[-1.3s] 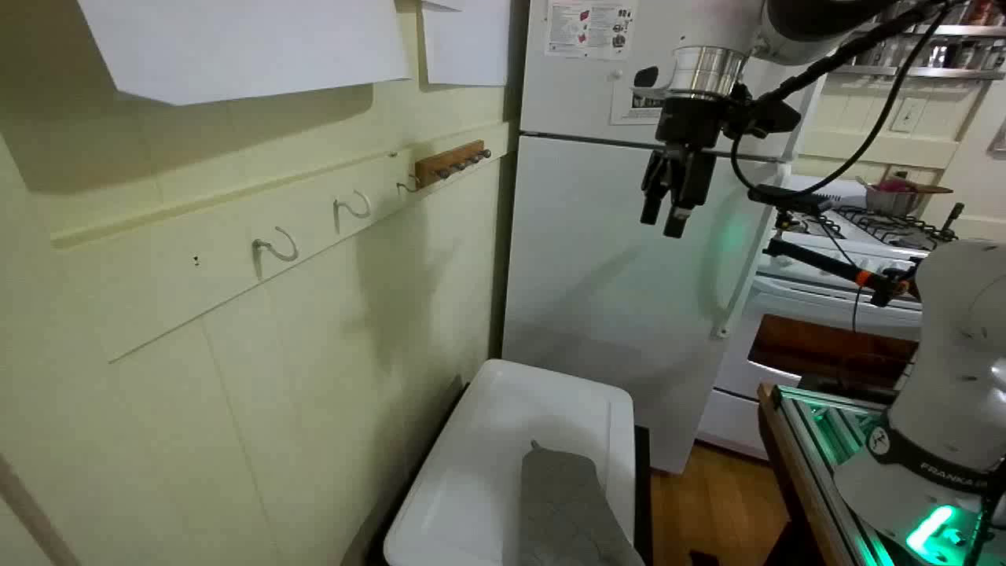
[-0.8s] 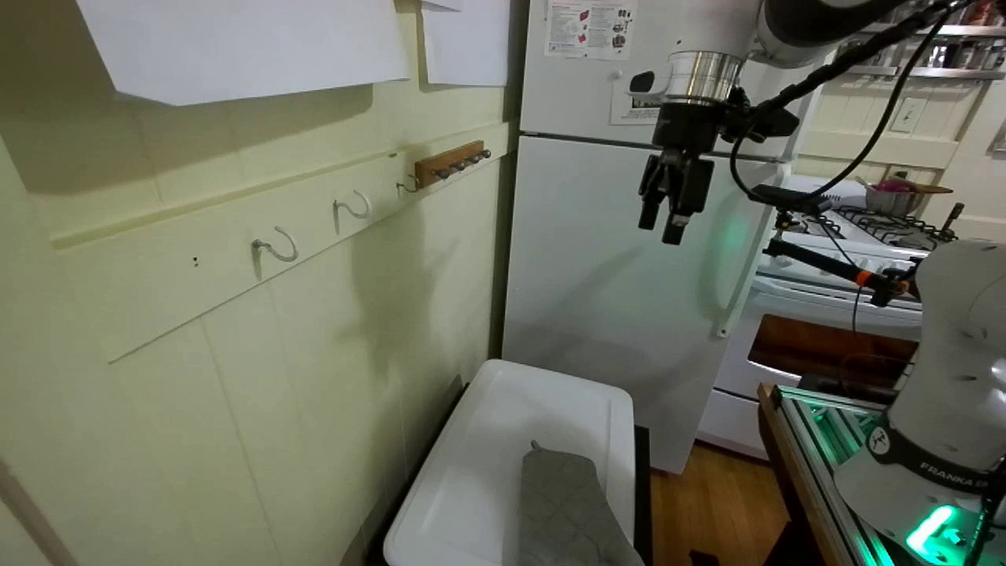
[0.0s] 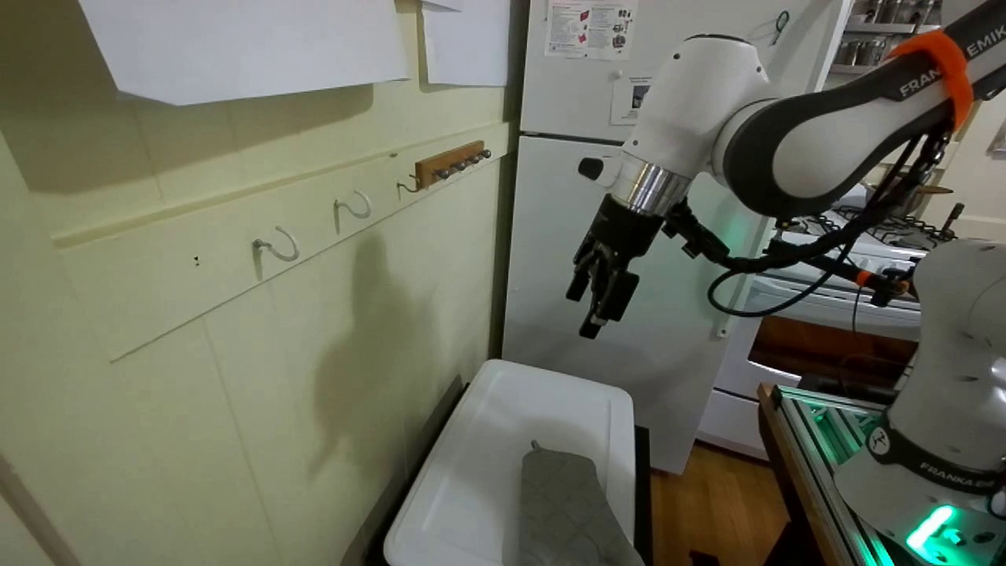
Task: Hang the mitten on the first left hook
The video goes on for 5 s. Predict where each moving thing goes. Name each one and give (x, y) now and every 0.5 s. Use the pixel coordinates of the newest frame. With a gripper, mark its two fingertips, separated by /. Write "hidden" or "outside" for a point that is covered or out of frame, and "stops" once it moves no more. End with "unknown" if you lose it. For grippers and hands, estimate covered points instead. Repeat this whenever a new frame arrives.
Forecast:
grey quilted oven mitten: (572, 520) (572, 520) (572, 520) (572, 520) (572, 520) (572, 520) (572, 520) (572, 520) (570, 520) (562, 516) (549, 506)
gripper: (572, 301)/(585, 335) (565, 299)/(569, 331) (562, 365)/(543, 396) (566, 413)/(535, 442) (567, 443)/(533, 473) (570, 454)/(537, 484) (562, 488)/(528, 519) (547, 502)/(514, 532) (542, 512)/(519, 533) (530, 514)/(523, 521) (515, 502)/(511, 507)

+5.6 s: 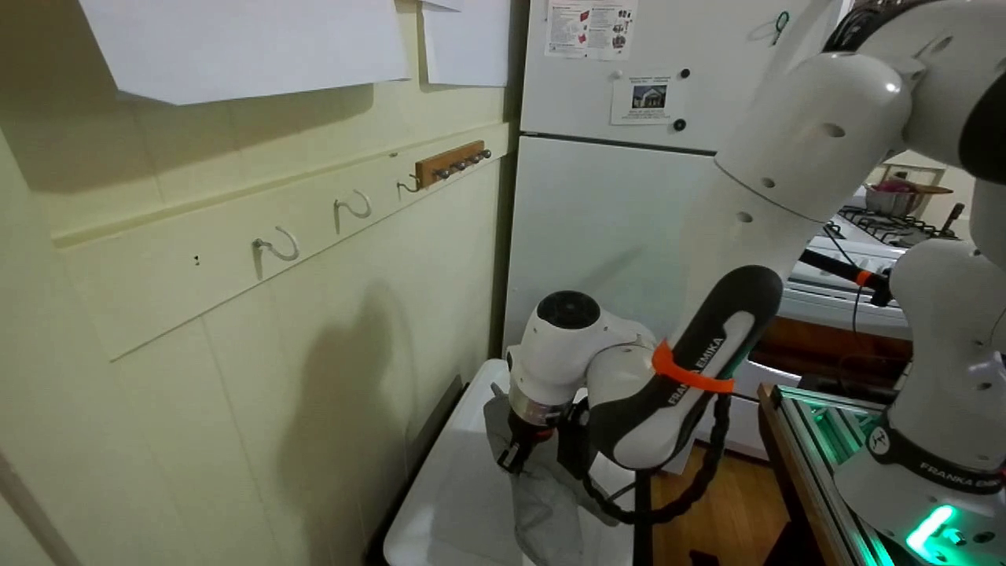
grey quilted oven mitten: (536, 478) (530, 445) (505, 396) (470, 375) (442, 361) (418, 346) (407, 337) (406, 329) (400, 304) stops
gripper: (518, 463)/(515, 469) (511, 428)/(508, 435) (487, 385)/(485, 393) (457, 374)/(455, 383) (435, 369)/(434, 379) (412, 358)/(411, 369) (404, 353)/(403, 363) (400, 342)/(398, 353) (398, 316)/(398, 327) (387, 312)/(389, 323) (375, 310)/(379, 320)

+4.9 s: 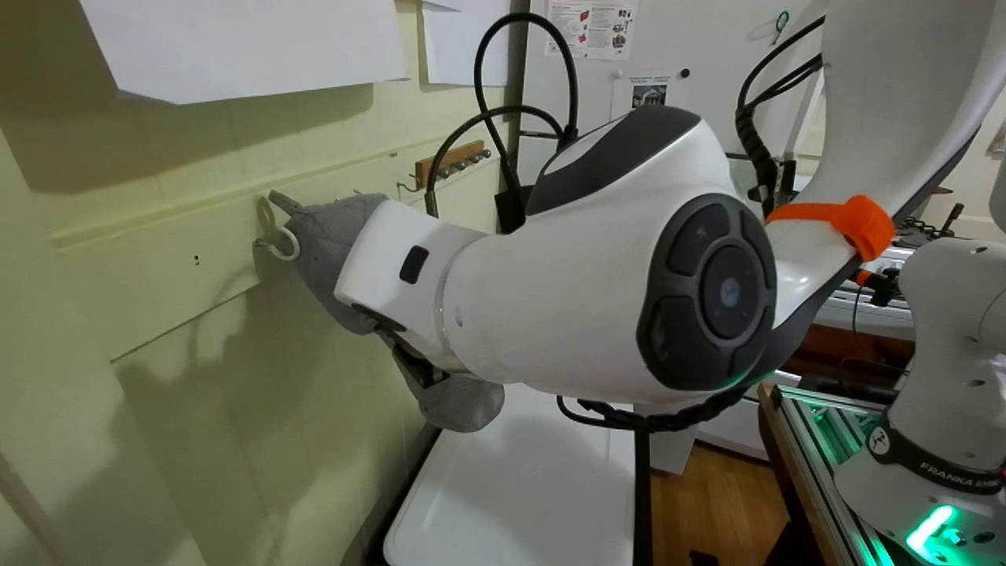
grey quilted oven mitten: (395, 305) (395, 304) (400, 305) (399, 310) (379, 327) (395, 340) (411, 341) (425, 311) (431, 285) (427, 273) (418, 267)
gripper: (378, 311)/(382, 321) (372, 313)/(378, 323) (375, 315)/(383, 324) (384, 331)/(392, 339) (383, 350)/(392, 357) (393, 353)/(401, 361) (418, 361)/(424, 371) (429, 330)/(432, 341) (433, 296)/(436, 307) (428, 289)/(431, 299) (422, 287)/(426, 296)

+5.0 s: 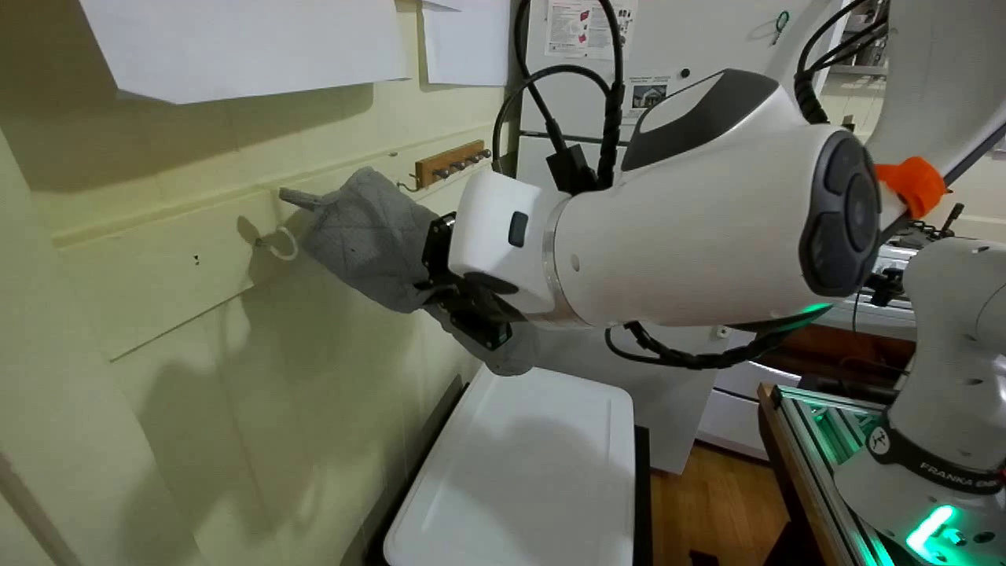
gripper: (422, 287)/(426, 296) (422, 288)/(427, 297) (427, 299)/(433, 307) (427, 299)/(433, 308) (416, 286)/(422, 295) (410, 291)/(417, 299) (418, 304)/(425, 312) (418, 302)/(426, 309) (417, 291)/(425, 299) (426, 274)/(434, 282) (428, 263)/(436, 271)

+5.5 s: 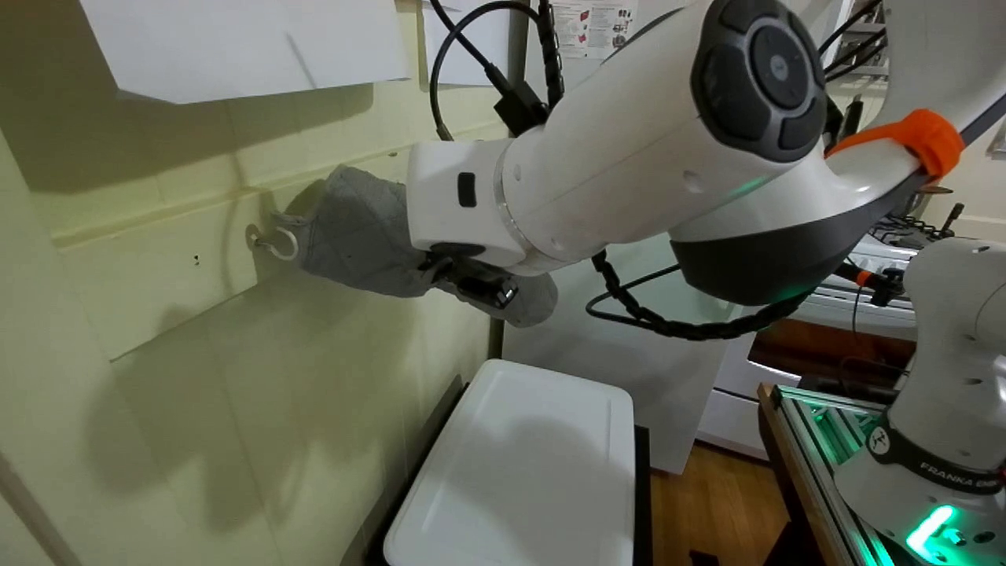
grey quilted oven mitten: (418, 247) (419, 254) (415, 253) (413, 250) (422, 262) (427, 290) (356, 359) (313, 384) (298, 403) (303, 395) (308, 388)
gripper: (426, 267)/(434, 274) (429, 280)/(437, 287) (422, 272)/(430, 279) (418, 262)/(426, 269) (429, 280)/(438, 286) (436, 299)/(445, 305) (426, 294)/(459, 333) (450, 302)/(479, 375) (477, 320)/(486, 398) (512, 325)/(504, 397) (542, 314)/(527, 377)

